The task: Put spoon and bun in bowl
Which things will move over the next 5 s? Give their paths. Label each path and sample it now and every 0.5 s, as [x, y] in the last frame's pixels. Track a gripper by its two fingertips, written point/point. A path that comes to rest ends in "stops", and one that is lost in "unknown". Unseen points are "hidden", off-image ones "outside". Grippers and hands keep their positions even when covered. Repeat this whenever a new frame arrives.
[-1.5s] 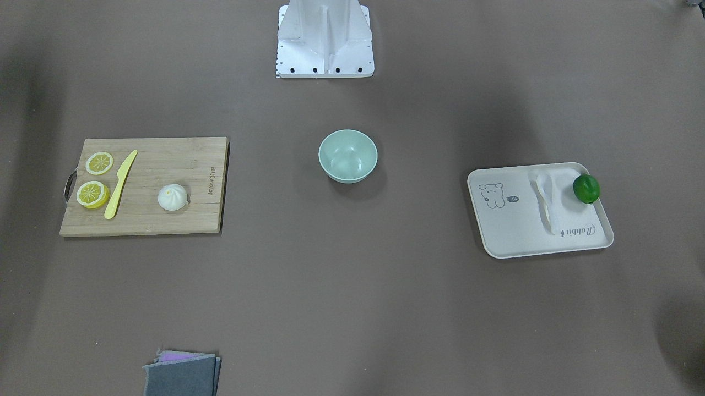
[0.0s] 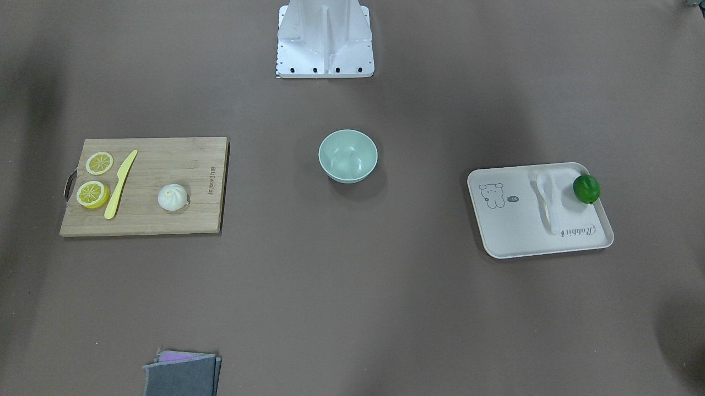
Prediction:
white spoon: [548, 201] [548, 201] [548, 201] [548, 201] [548, 201] [548, 201] [546, 201] [533, 201] [473, 200] [428, 190] [396, 174]
robot's left gripper: outside outside [682, 193]/[636, 181] [604, 196]/[564, 193] [572, 209]/[536, 208] [562, 221]/[536, 219] [553, 222]/[542, 221] [544, 222]/[537, 221] [490, 226]/[483, 226] [415, 209]/[408, 210] [379, 185]/[373, 185]
robot's right gripper: outside outside outside [32, 169]/outside [49, 173]/outside stops

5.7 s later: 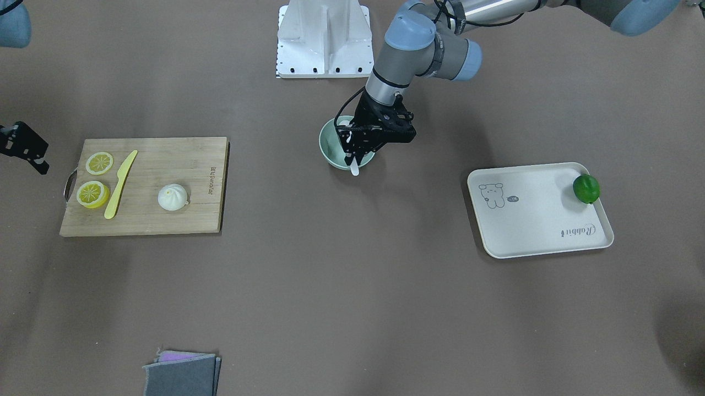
white bun: [173, 197] [173, 197] [173, 197] [173, 197] [173, 197] [173, 197] [173, 197] [199, 189] [257, 171] [315, 153] [331, 147]
robot's left gripper: [356, 165]/[349, 165] [367, 160]/[337, 159] [426, 169]/[387, 166] [560, 195]/[517, 186] [601, 199]/[556, 188] stops
robot's right gripper: [48, 172]/outside [48, 172]/outside [67, 178]/[19, 180] [143, 187]/[99, 185] [181, 190]/[146, 187] [186, 197]/[157, 194] [179, 198]/[163, 196] [177, 194]/[174, 194] [234, 170]/[231, 169] [319, 149]/[316, 149] [342, 142]/[338, 141]

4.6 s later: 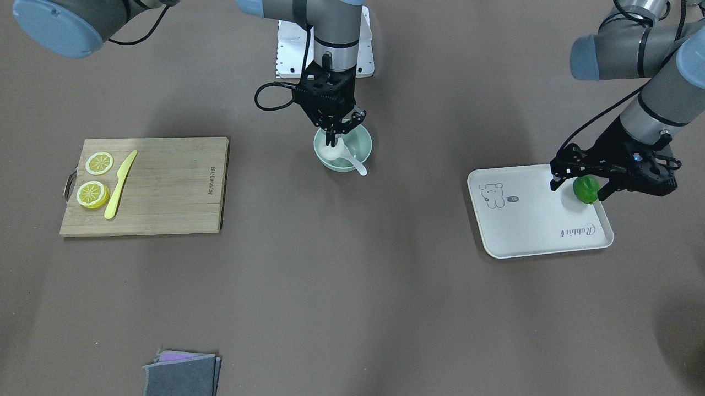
robot's left gripper: [597, 198]/[553, 188] [596, 199]/[552, 189] [600, 200]/[556, 190] [661, 192]/[613, 183] outside outside outside outside outside stops
robot's right gripper: [332, 146]/[329, 146] [345, 142]/[336, 139] [347, 147]/[310, 140] [222, 202]/[171, 202] [28, 200]/outside outside outside outside outside outside outside

